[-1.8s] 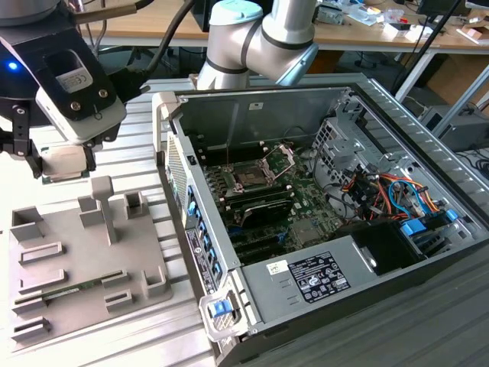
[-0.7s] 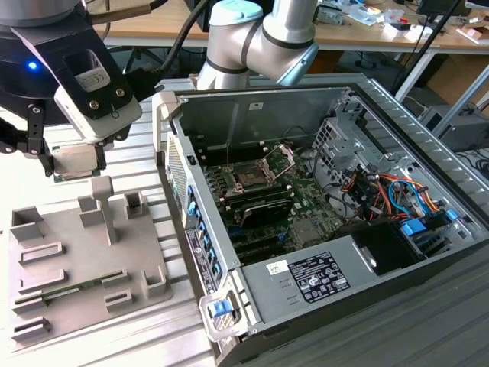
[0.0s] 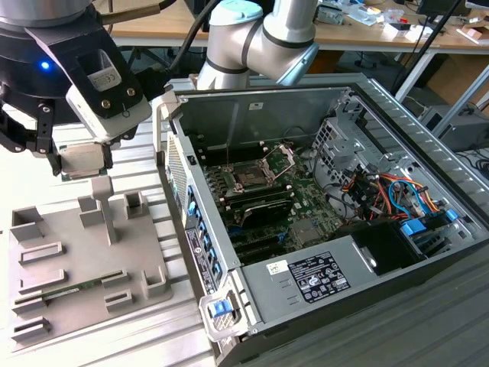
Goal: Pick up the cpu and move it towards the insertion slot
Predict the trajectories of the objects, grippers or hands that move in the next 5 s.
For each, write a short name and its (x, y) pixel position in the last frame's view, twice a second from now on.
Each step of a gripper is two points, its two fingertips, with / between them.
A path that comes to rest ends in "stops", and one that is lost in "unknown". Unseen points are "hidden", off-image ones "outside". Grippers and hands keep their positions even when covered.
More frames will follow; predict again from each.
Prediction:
square silver CPU chip: (83, 161) (87, 160) (93, 159) (100, 158) (110, 157) (120, 156) (128, 155) (134, 154) (139, 153) (144, 153) (147, 152)
gripper: (108, 163)/(65, 169) (113, 162)/(70, 168) (118, 161)/(75, 168) (122, 160)/(81, 167) (135, 159)/(95, 165) (145, 157)/(105, 163) (149, 157)/(109, 163) (154, 156)/(115, 162) (158, 155)/(120, 161) (163, 155)/(125, 161) (167, 154)/(129, 160)

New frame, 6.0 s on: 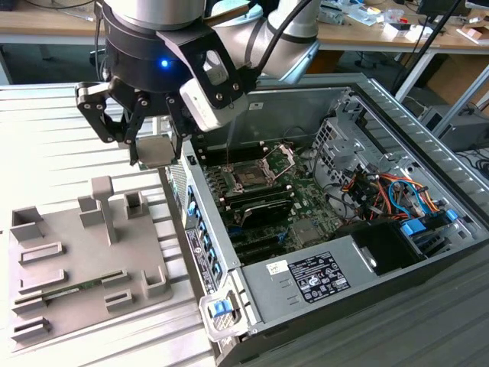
square silver CPU chip: (155, 151) (159, 151) (163, 150) (167, 150) (171, 149) (175, 149) (179, 148) (182, 148) (186, 147) (190, 147) (193, 147)
gripper: (175, 153)/(138, 159) (178, 153)/(142, 158) (182, 152)/(146, 158) (185, 152)/(149, 157) (188, 151)/(153, 157) (192, 151)/(157, 156) (195, 150)/(160, 156) (199, 150)/(164, 155) (202, 149)/(168, 155) (206, 149)/(172, 154) (209, 149)/(175, 154)

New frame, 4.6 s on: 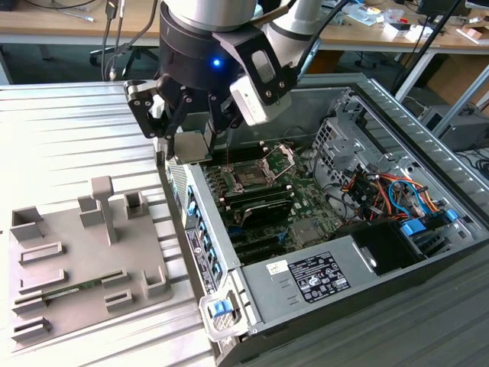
square silver CPU chip: (190, 147) (193, 147) (196, 146) (199, 146) (203, 145) (208, 145) (212, 144) (216, 144) (219, 144) (223, 143) (227, 143)
gripper: (206, 149)/(172, 154) (209, 148)/(176, 154) (212, 148)/(179, 153) (216, 148)/(182, 153) (219, 147)/(186, 152) (222, 147)/(190, 152) (227, 146)/(195, 151) (230, 146)/(198, 150) (233, 145)/(201, 150) (236, 145)/(205, 149) (240, 144)/(209, 149)

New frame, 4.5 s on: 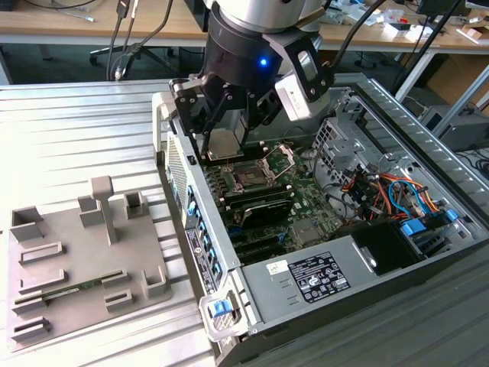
square silver CPU chip: (223, 143) (227, 143) (232, 143) (237, 142) (241, 142) (244, 141) (248, 141) (252, 140) (255, 140) (258, 139) (263, 139)
gripper: (236, 145)/(205, 149) (240, 144)/(209, 149) (245, 143)/(215, 148) (249, 143)/(219, 148) (252, 143)/(222, 147) (256, 142)/(227, 146) (260, 141)/(231, 146) (263, 141)/(234, 145) (266, 141)/(238, 145) (270, 140)/(242, 144) (274, 139)/(247, 144)

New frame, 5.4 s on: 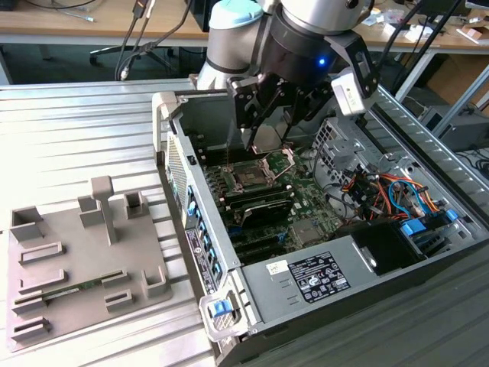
square silver CPU chip: (266, 138) (270, 138) (274, 137) (277, 137) (280, 137) (283, 136) (287, 136) (290, 135) (294, 135) (298, 135) (300, 135)
gripper: (276, 139)/(249, 143) (279, 139)/(252, 143) (283, 138)/(256, 142) (287, 138)/(260, 142) (289, 137)/(263, 141) (292, 137)/(266, 141) (295, 137)/(269, 141) (299, 136)/(273, 140) (302, 136)/(277, 140) (306, 135)/(281, 139) (309, 135)/(284, 139)

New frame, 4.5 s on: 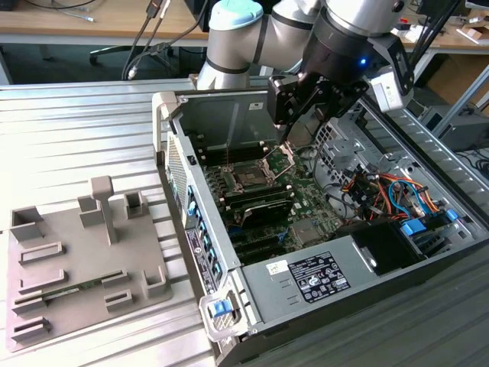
square silver CPU chip: (298, 135) (300, 135) (303, 134) (306, 134) (310, 134) (312, 133) stops
gripper: (306, 135)/(281, 139) (309, 135)/(284, 139) (311, 134)/(287, 138) (314, 134)/(290, 138) (317, 134)/(293, 137) (320, 133)/(295, 137) stops

